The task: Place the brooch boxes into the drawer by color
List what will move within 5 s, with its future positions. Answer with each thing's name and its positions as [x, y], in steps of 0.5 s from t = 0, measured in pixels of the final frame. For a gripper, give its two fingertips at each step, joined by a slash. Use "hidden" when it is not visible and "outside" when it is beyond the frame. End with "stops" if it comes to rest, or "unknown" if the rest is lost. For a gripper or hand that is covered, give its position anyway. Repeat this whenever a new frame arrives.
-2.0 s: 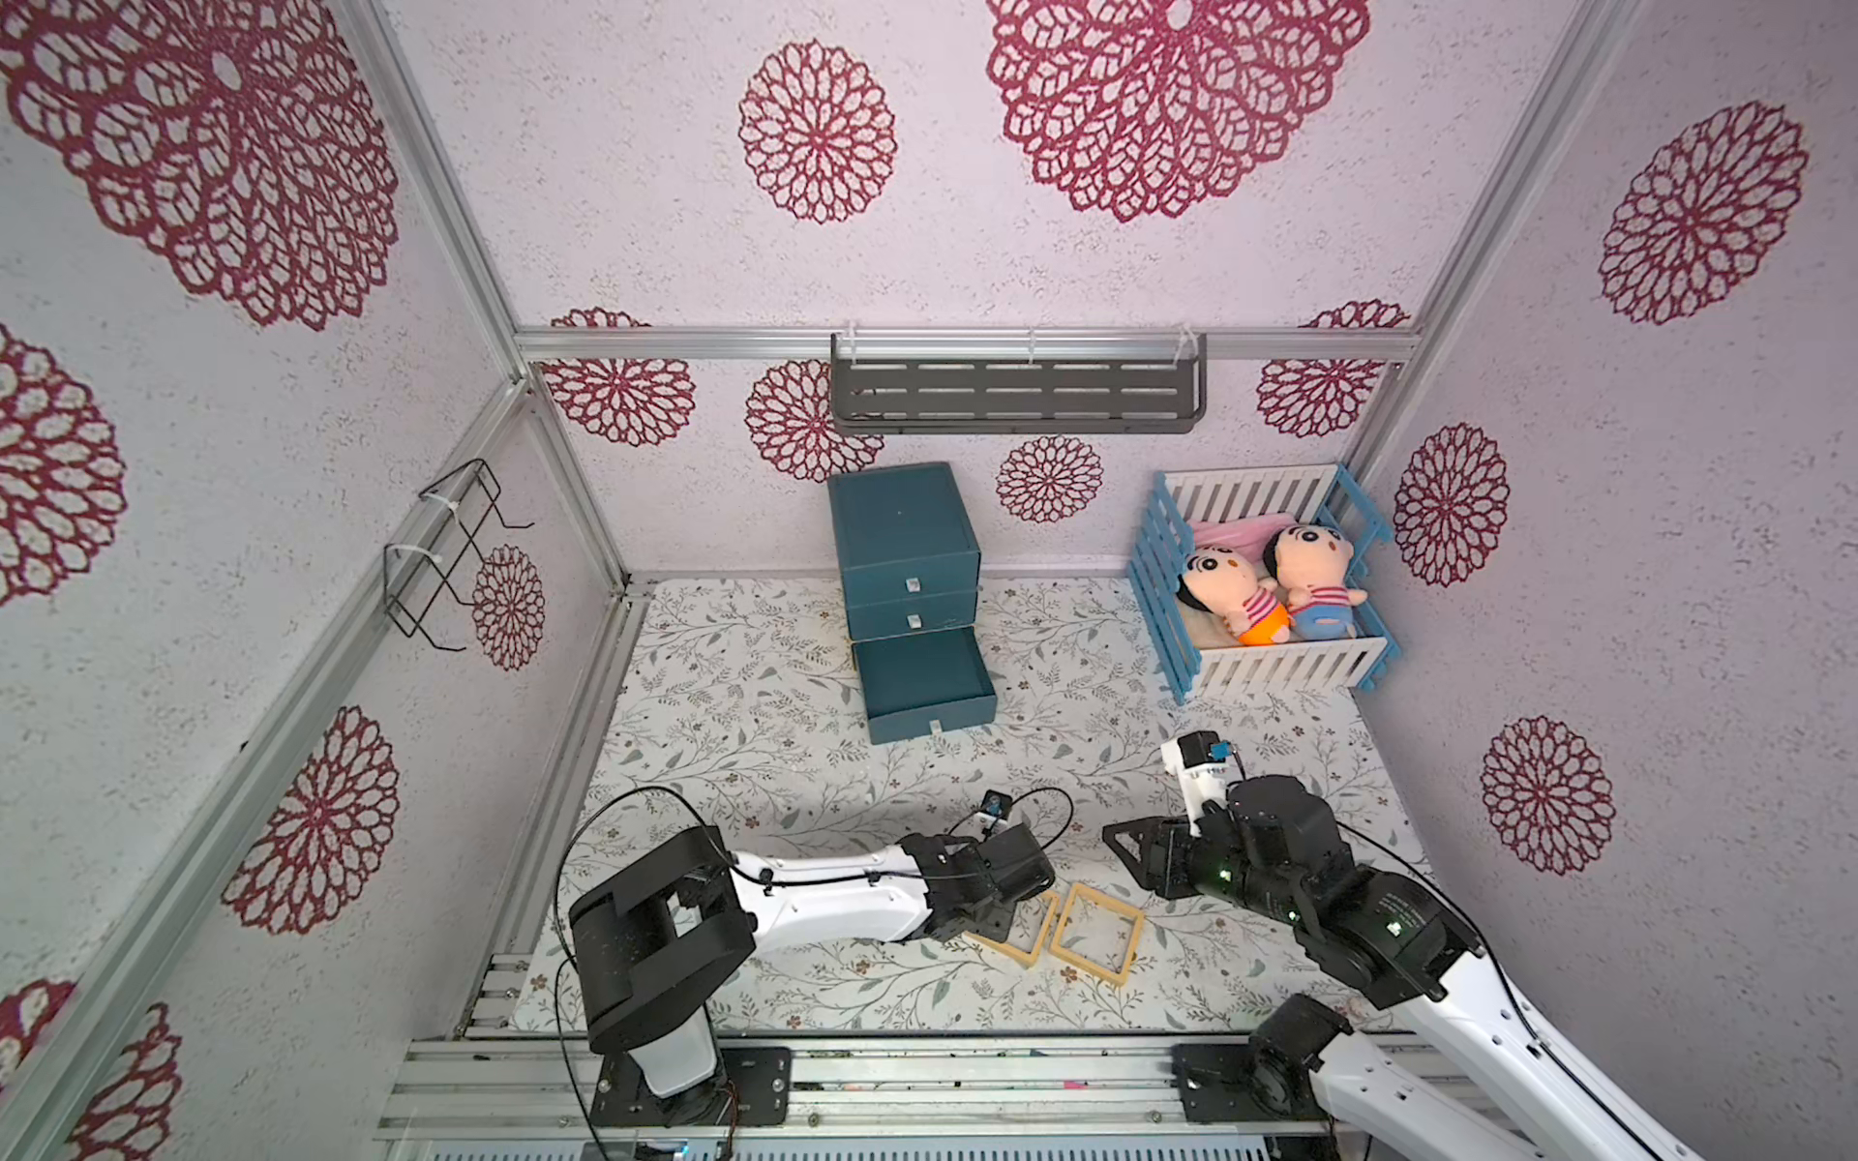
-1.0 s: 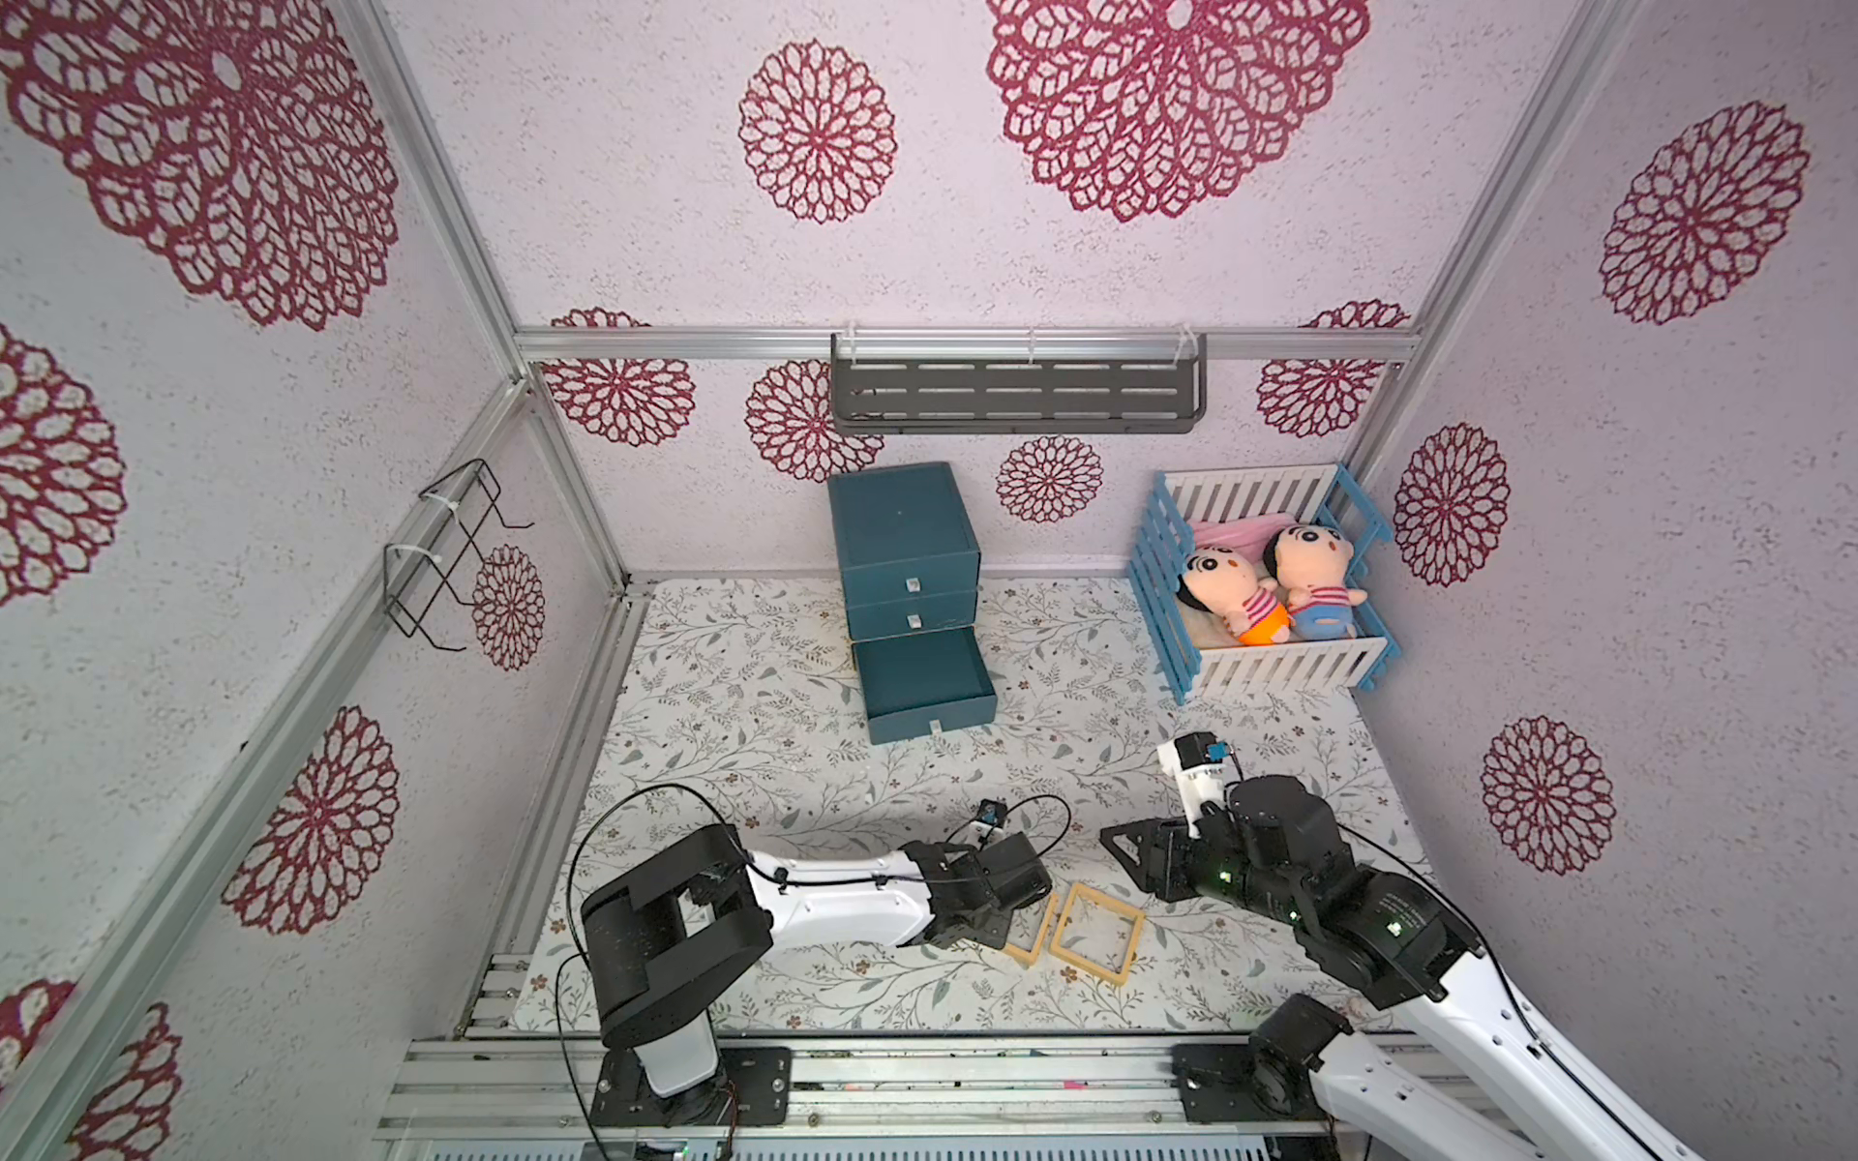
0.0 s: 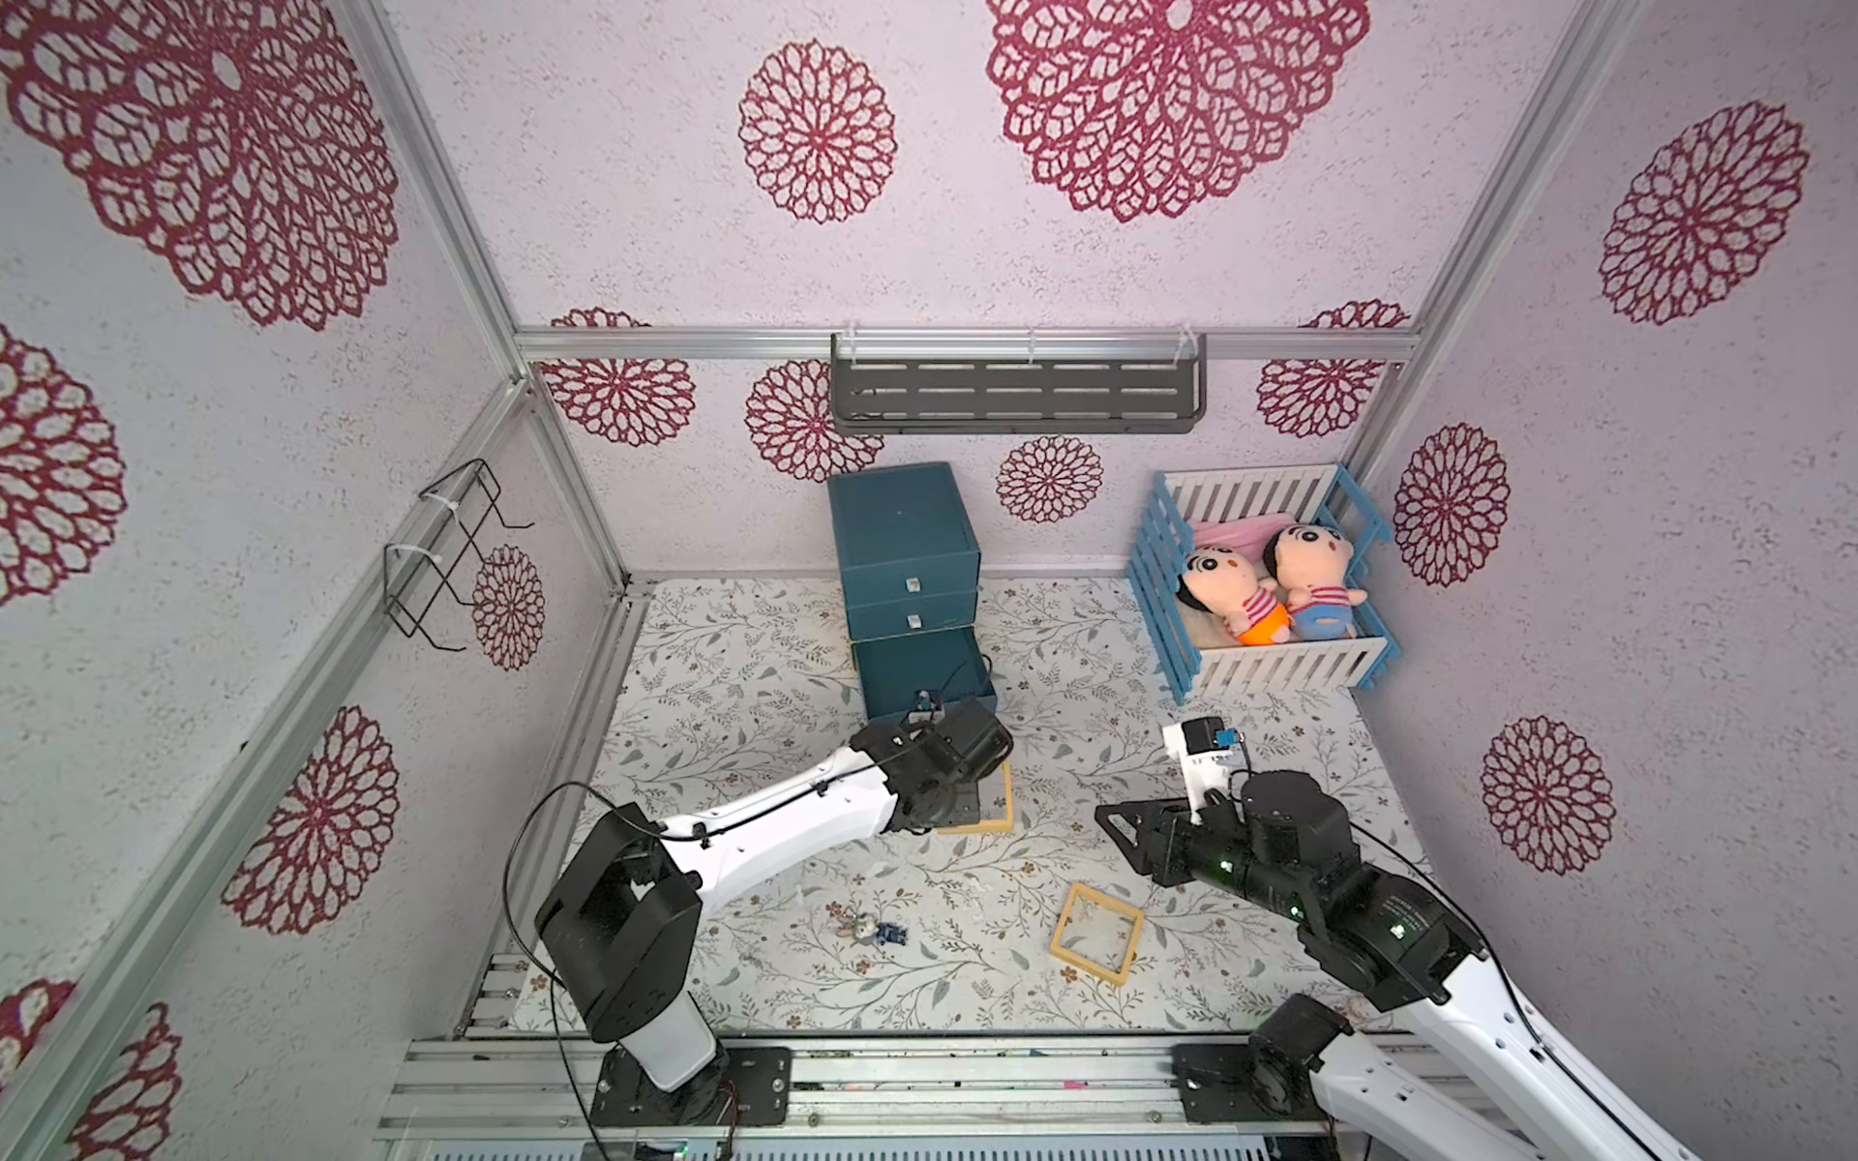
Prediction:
yellow square brooch box: [975, 798] [929, 720] [910, 686] [917, 677] [917, 683] [917, 689] [917, 693] hidden [917, 694] stops
robot's left gripper: [936, 801]/[943, 801] [890, 730]/[897, 728] [874, 696]/[881, 694] [886, 683]/[892, 681] [885, 688]/[891, 687] [875, 696]/[906, 691] [878, 683]/[917, 677] [917, 703]/[952, 700] [977, 794]/[1008, 797] [1022, 852]/[1049, 859] [1048, 904]/[1072, 914]
robot's right gripper: [1094, 814]/[1119, 811] [1073, 788]/[1098, 786] [1052, 761]/[1077, 758] [1053, 755]/[1078, 753] [1058, 753]/[1083, 750] [1060, 754]/[1085, 752] [1061, 755]/[1086, 753] [1076, 768]/[1102, 765] [1101, 803]/[1126, 802] [1133, 837]/[1160, 841] [1139, 851]/[1166, 856]

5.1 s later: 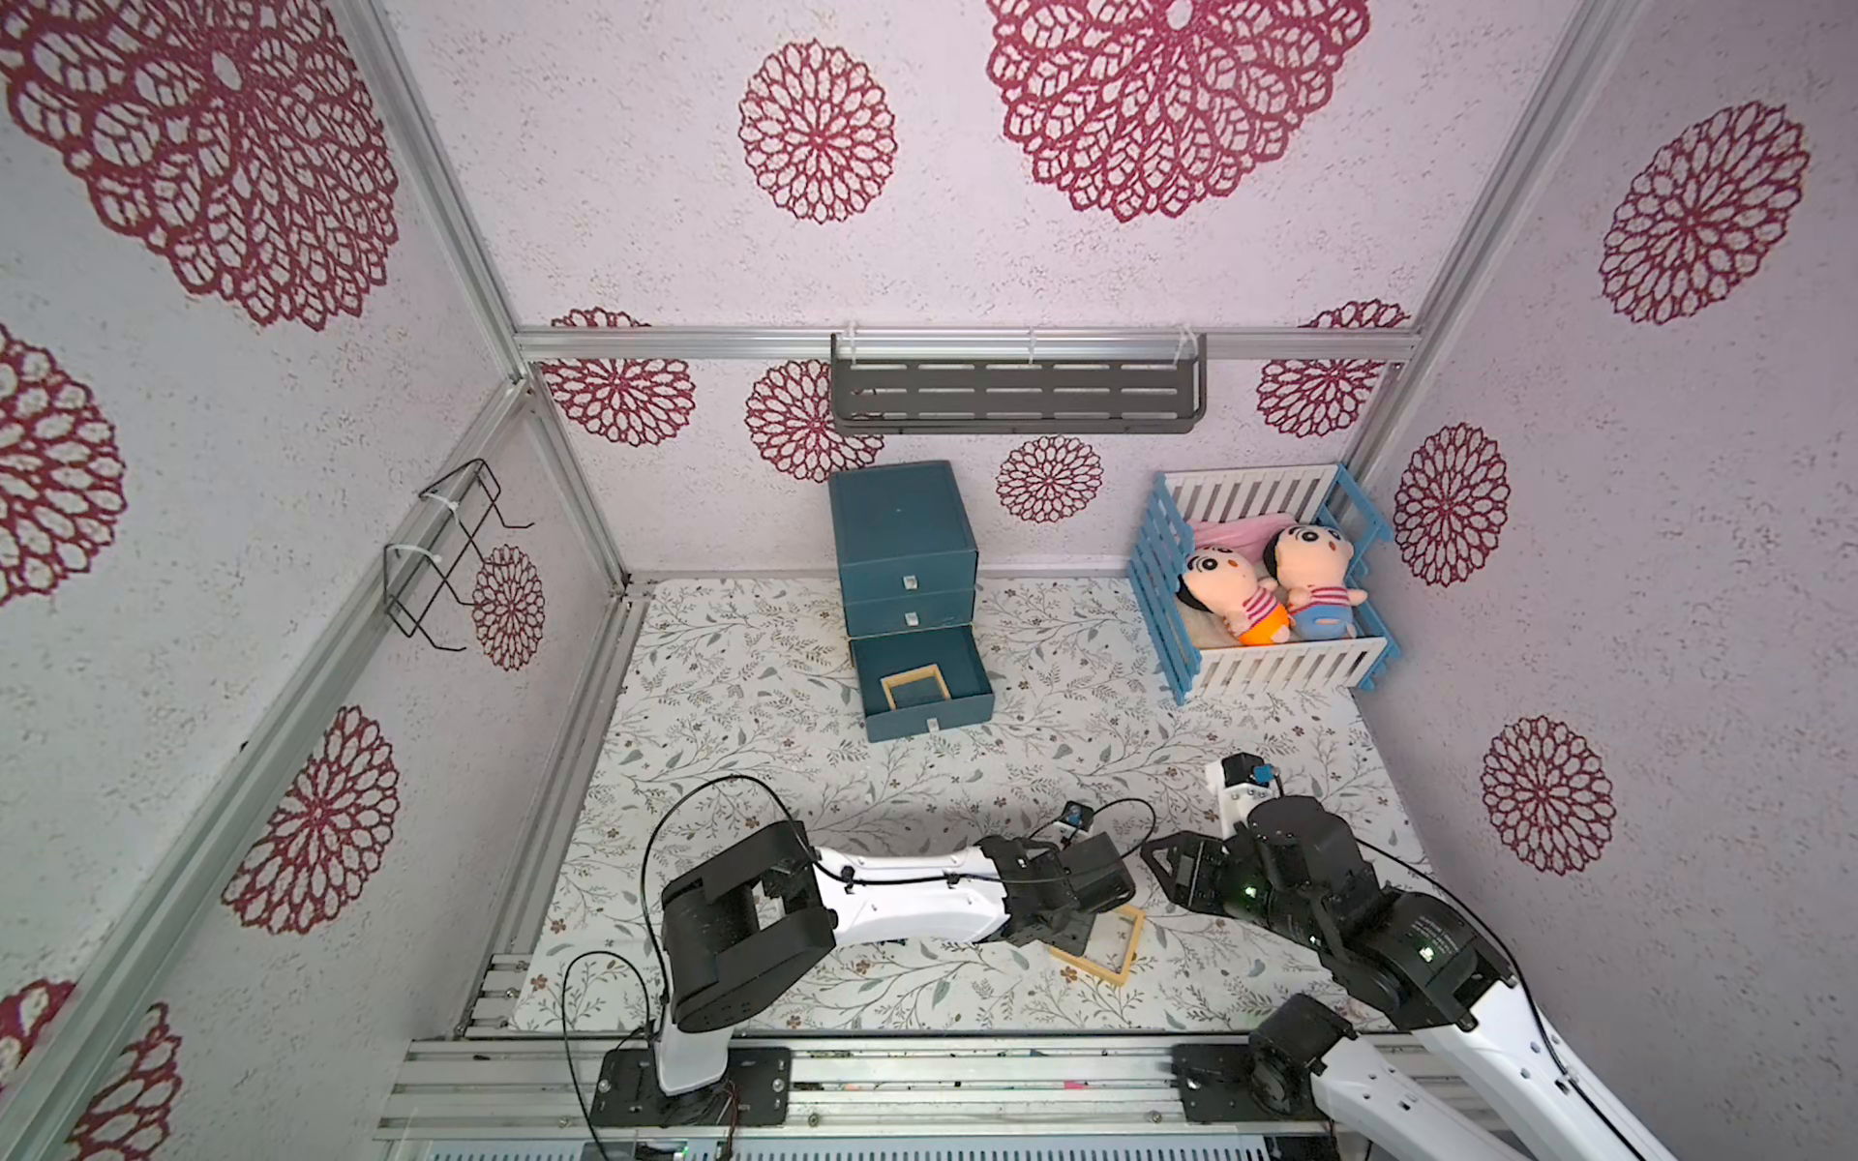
yellow square brooch box: [1097, 932] [1097, 932] [1097, 935] [1093, 930] [1073, 896] [1003, 786] [935, 705] [910, 682] stops
robot's left gripper: [1049, 907]/[1073, 917] [1060, 909]/[1082, 919] [1057, 917]/[1074, 925] [1058, 916]/[1065, 919] [1030, 879]/[1037, 881] [963, 788]/[970, 788] [895, 706]/[901, 705] [873, 685]/[879, 683] stops
robot's right gripper: [1140, 852]/[1167, 857] [1142, 852]/[1168, 857] [1142, 852]/[1169, 857] [1142, 852]/[1169, 858] [1132, 839]/[1157, 844] [1100, 808]/[1123, 811] [1061, 762]/[1085, 766] [1033, 720]/[1056, 723] [1026, 702]/[1048, 703] [1032, 686]/[1055, 688] [1033, 684]/[1056, 686]

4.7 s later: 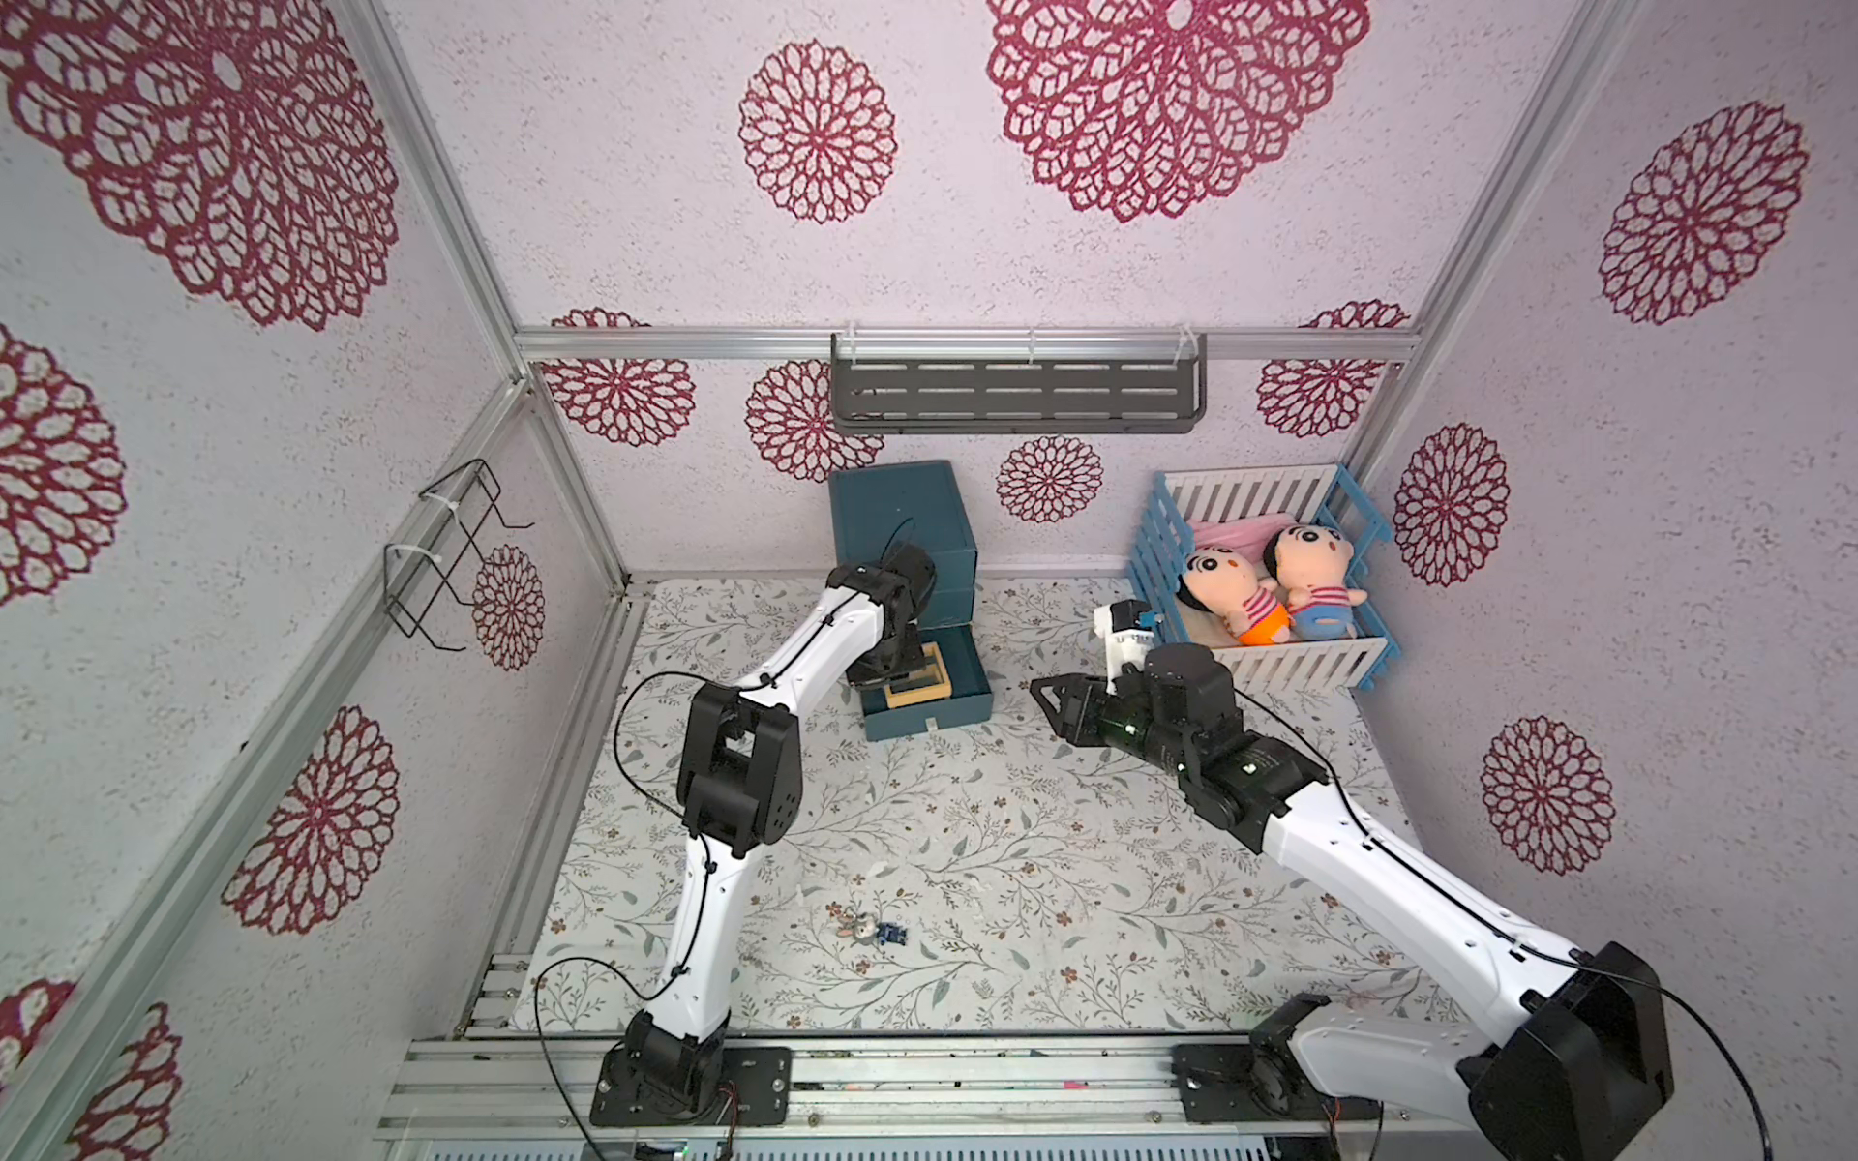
robot's left gripper: [881, 681]/[887, 680] [876, 682]/[881, 681] [872, 683]/[877, 681] [875, 690]/[886, 686] [865, 701]/[896, 691] [853, 676]/[900, 658] [811, 622]/[865, 582] [809, 579]/[851, 541] [815, 576]/[846, 545] stops
robot's right gripper: [1032, 686]/[1055, 687] [1031, 685]/[1054, 687] [1030, 687]/[1053, 688] [1032, 689]/[1055, 690] [1032, 693]/[1055, 695] [1018, 705]/[1039, 711] [994, 715]/[1012, 731] [958, 741]/[972, 765] [940, 735]/[949, 761] [926, 717]/[932, 739] [925, 719]/[926, 727]

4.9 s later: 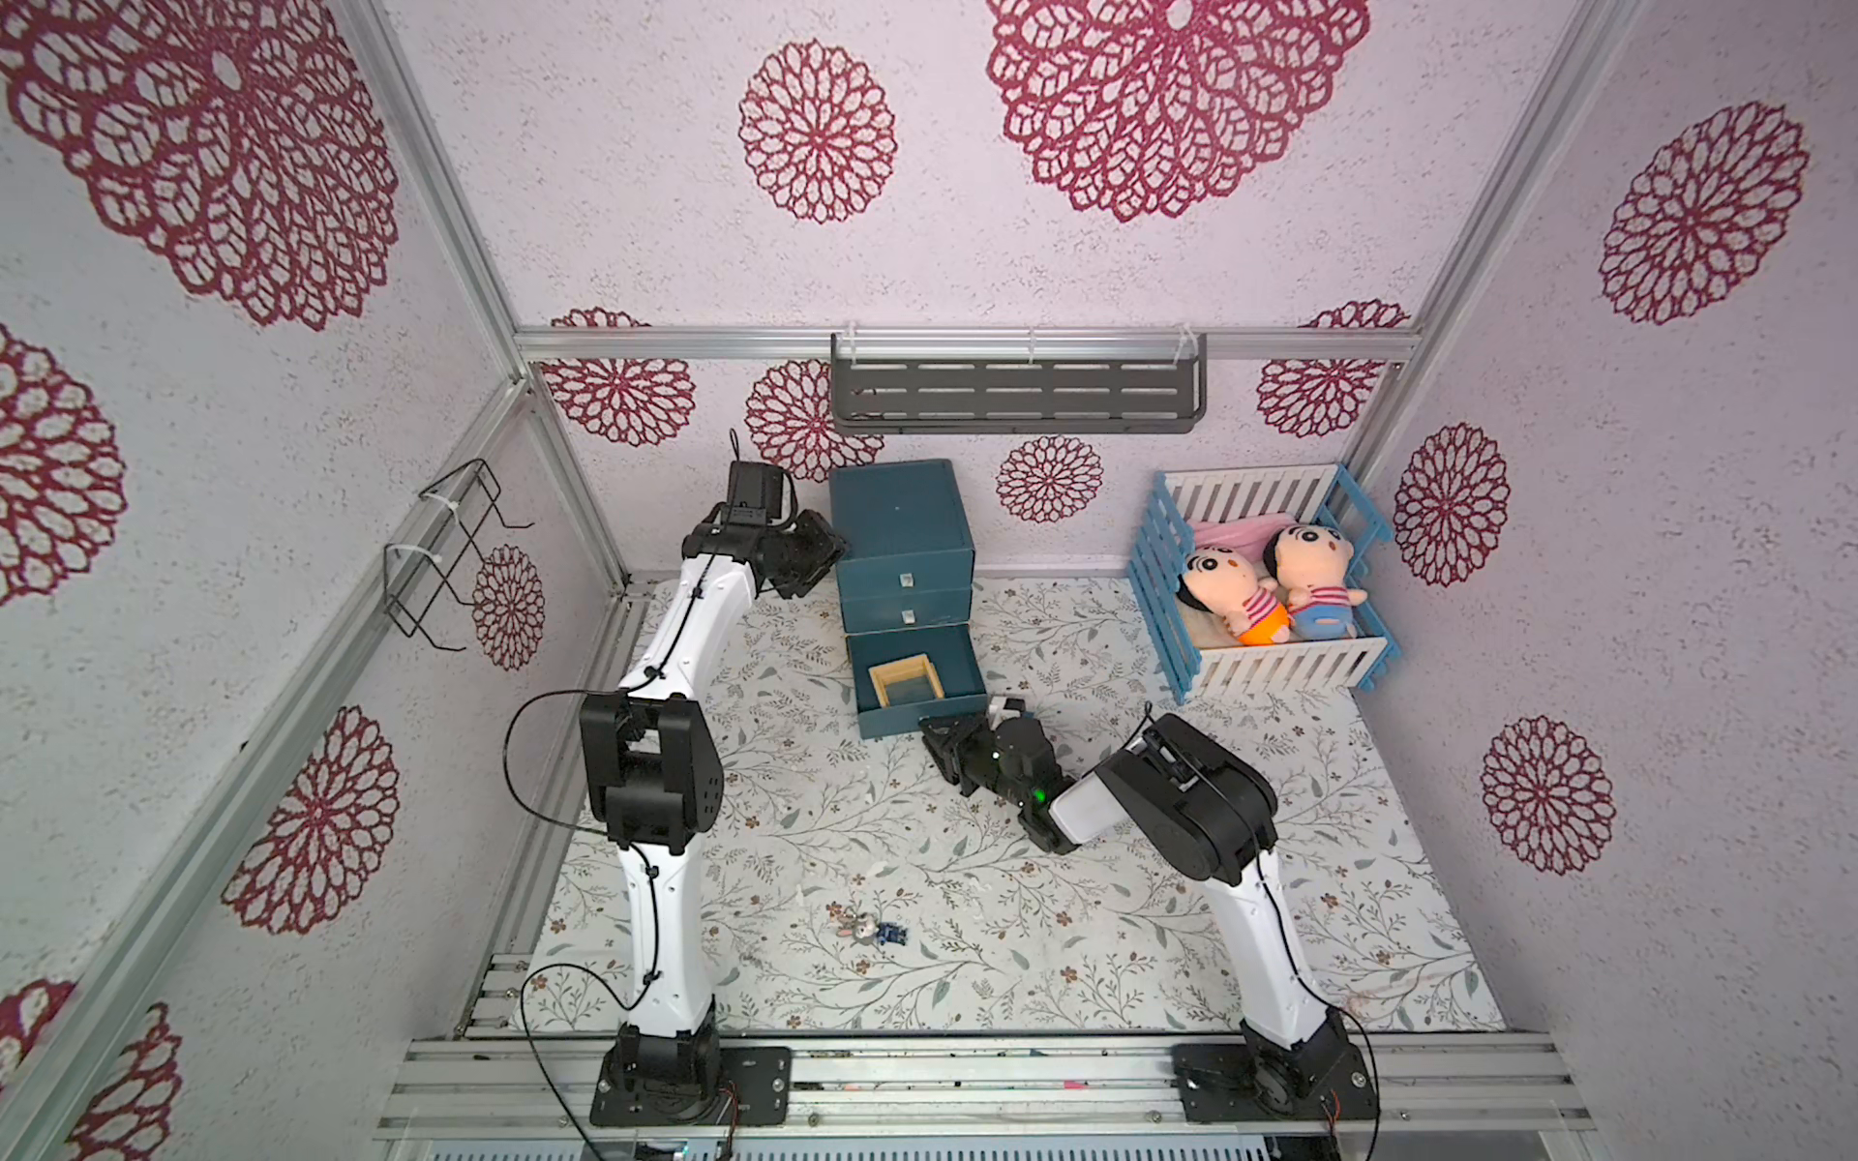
teal drawer: [917, 679] [915, 665] [912, 650] [908, 634] [906, 619] stops
robot's left gripper: [825, 568]/[847, 546] [829, 568]/[850, 546] [830, 568]/[850, 546] [833, 569]/[853, 547] [836, 567]/[855, 546] [821, 585]/[856, 548] [724, 643]/[778, 591] [644, 758]/[717, 727] [634, 752]/[705, 728] [638, 751]/[708, 730] [624, 730]/[693, 705]
robot's right gripper: [922, 720]/[926, 736] [927, 717]/[928, 718] [917, 683]/[918, 685] [911, 655]/[911, 657] [908, 640]/[909, 652] [944, 653]/[955, 688] [1105, 585]/[1154, 623] [1216, 716]/[1295, 744] [1215, 734]/[1295, 754] [1201, 736]/[1277, 749] [1197, 717]/[1274, 727]

